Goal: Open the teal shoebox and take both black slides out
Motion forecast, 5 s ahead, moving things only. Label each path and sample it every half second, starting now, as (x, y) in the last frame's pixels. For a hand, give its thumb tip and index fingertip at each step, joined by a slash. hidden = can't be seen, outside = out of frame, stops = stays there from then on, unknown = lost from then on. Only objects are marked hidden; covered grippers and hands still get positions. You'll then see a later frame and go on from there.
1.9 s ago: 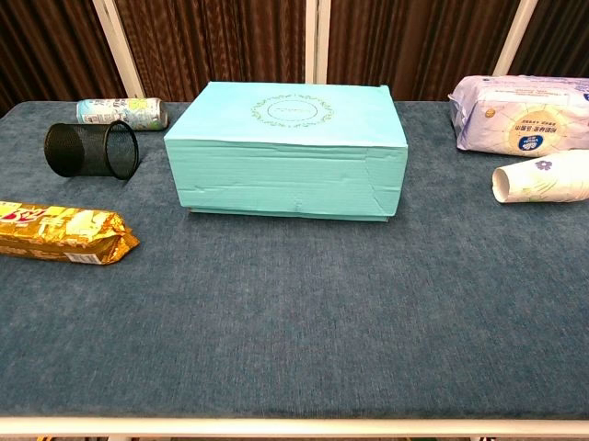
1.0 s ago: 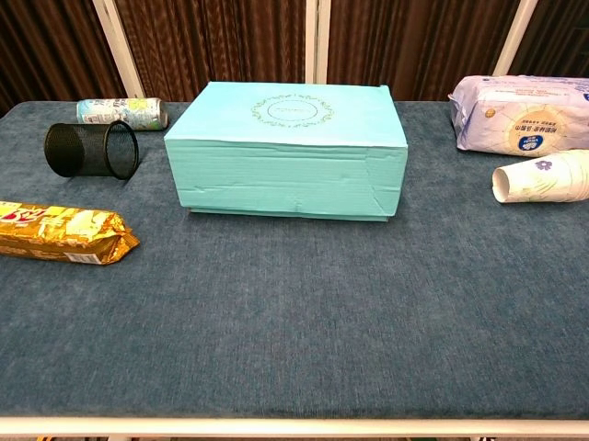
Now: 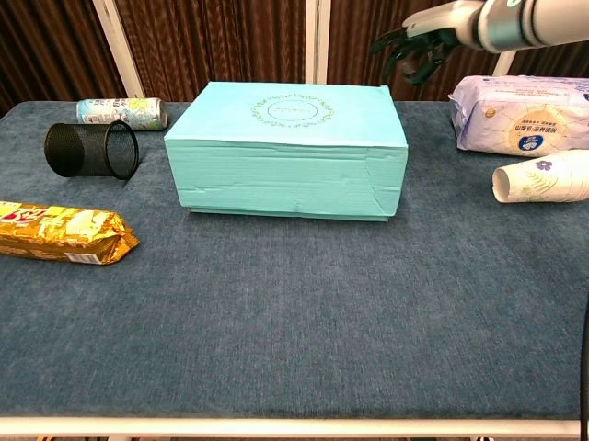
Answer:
teal shoebox: (287, 152) (283, 158) (282, 164) (283, 164) (281, 164) (273, 160) (278, 153) (294, 136) (301, 129) (298, 142) (295, 152)
five-fingered robot hand: (407, 81)/(370, 51) (388, 98)/(347, 70) (418, 113)/(366, 40) (419, 160)/(358, 77) (396, 173)/(339, 96) (385, 157)/(337, 112) (393, 134)/(357, 93) (419, 94)/(405, 61) (435, 58)/(414, 31) outside (404, 56)/(410, 0)

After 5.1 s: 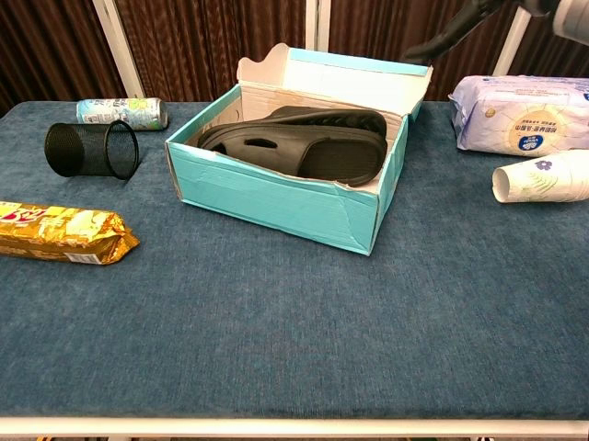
black slide sandal: (293, 158) (293, 158) (293, 158) (291, 157) (280, 151) (280, 97) (241, 76) (238, 239) (271, 271) (271, 277) (271, 277)
five-fingered robot hand: (404, 56)/(410, 0) (350, 145)/(279, 66) (313, 164)/(252, 105) (298, 165)/(243, 120) (288, 152)/(245, 120) (299, 93)/(251, 57) (285, 70)/(226, 16) (275, 221)/(215, 183) (279, 220)/(196, 138) (296, 166)/(235, 74) (294, 138)/(248, 72)

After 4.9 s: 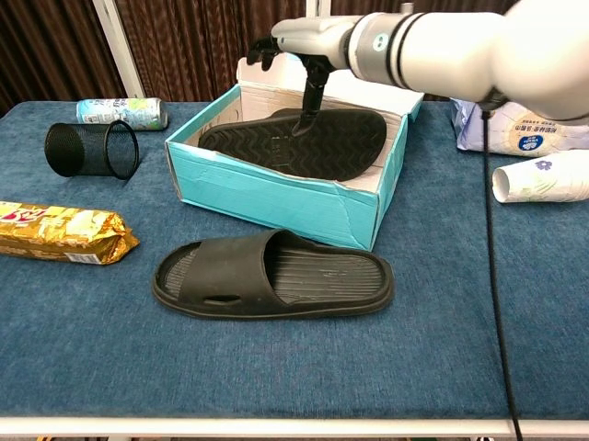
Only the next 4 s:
black slide sandal: (295, 144) (295, 144) (295, 146) (296, 148) (273, 120) (318, 40) (415, 101) (459, 162) (438, 200)
five-fingered robot hand: (296, 132)/(248, 62) (284, 161)/(247, 108) (284, 168)/(250, 124) (290, 161)/(261, 126) (277, 127)/(248, 93) (336, 42)/(311, 0) (431, 109)/(401, 70) (483, 169)/(435, 109) (477, 198)/(404, 104)

